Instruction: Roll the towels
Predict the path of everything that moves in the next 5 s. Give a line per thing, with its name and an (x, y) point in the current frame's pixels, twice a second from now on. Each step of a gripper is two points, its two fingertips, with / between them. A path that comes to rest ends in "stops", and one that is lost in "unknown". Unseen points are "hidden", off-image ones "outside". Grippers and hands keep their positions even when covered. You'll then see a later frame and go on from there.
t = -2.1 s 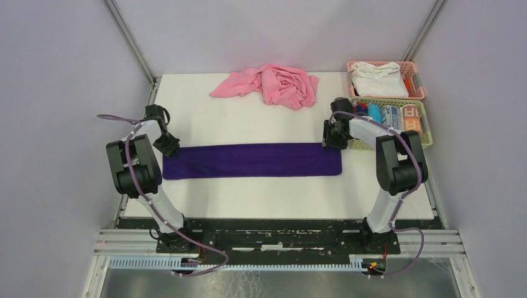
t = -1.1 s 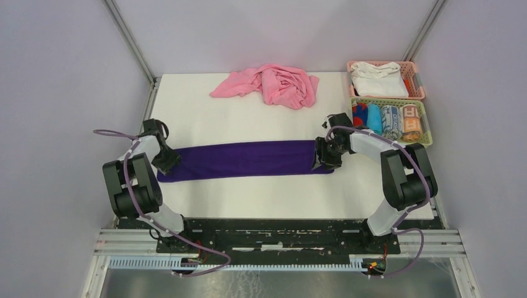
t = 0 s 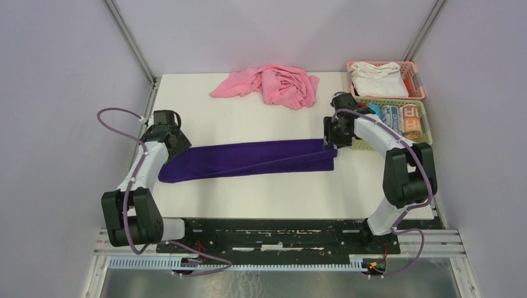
purple towel: (249, 160) (255, 161) (262, 163) (259, 163) (254, 164) stops
robot's left gripper: (171, 157)/(185, 148) (170, 154)/(185, 145) (176, 158)/(191, 150) (179, 170)/(193, 161) (169, 173)/(183, 164) stops
robot's right gripper: (325, 146)/(337, 147) (333, 163)/(346, 164) (339, 169)/(355, 170) (346, 170)/(365, 173) (339, 160)/(349, 162) (330, 148)/(337, 150) (331, 151)/(334, 151) (335, 139)/(335, 139) (333, 141)/(339, 142) (330, 136)/(336, 137) (329, 156)/(337, 156)

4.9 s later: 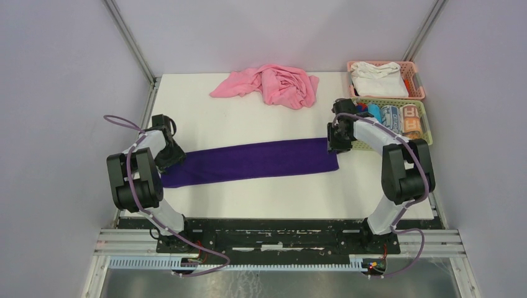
purple towel: (251, 161) (251, 161) (256, 160) (275, 153) (286, 150) (270, 154) (260, 158) (257, 161) (255, 162) stops
robot's left gripper: (166, 174)/(179, 164) (166, 174)/(179, 164) (167, 173)/(180, 164) (171, 160)/(185, 149) (201, 173)/(214, 164) (210, 173)/(218, 167) (212, 172)/(218, 167) (214, 172)/(219, 168) (214, 172)/(219, 169) (213, 172)/(218, 169) (204, 172)/(213, 165)
robot's right gripper: (329, 152)/(336, 152) (328, 156)/(338, 156) (332, 154)/(332, 154) (351, 124)/(351, 124) (358, 109)/(358, 109) (294, 128)/(294, 128) (251, 146)/(251, 146) (233, 155)/(233, 155) (228, 160)/(228, 160) (222, 160)/(222, 160) (236, 161)/(236, 161)

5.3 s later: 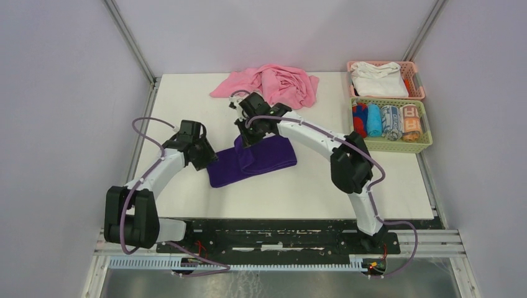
purple towel: (252, 160) (267, 154) (282, 151) (294, 146) (296, 145) (284, 150) (279, 152) (278, 153) stops
robot's left gripper: (209, 165)/(217, 159) (216, 167)/(224, 162) (217, 167)/(227, 161) (218, 167)/(228, 161) (225, 168)/(233, 163) (229, 167)/(234, 164) (232, 166)/(234, 165) stops
robot's right gripper: (244, 145)/(244, 145) (310, 114)/(310, 114) (349, 102)/(349, 102) (365, 93)/(365, 93) (347, 99)/(347, 99) (305, 120)/(305, 120) (275, 138)/(275, 138) (262, 146)/(262, 146) (264, 141)/(264, 141) (257, 146)/(257, 146) (253, 155)/(253, 155)

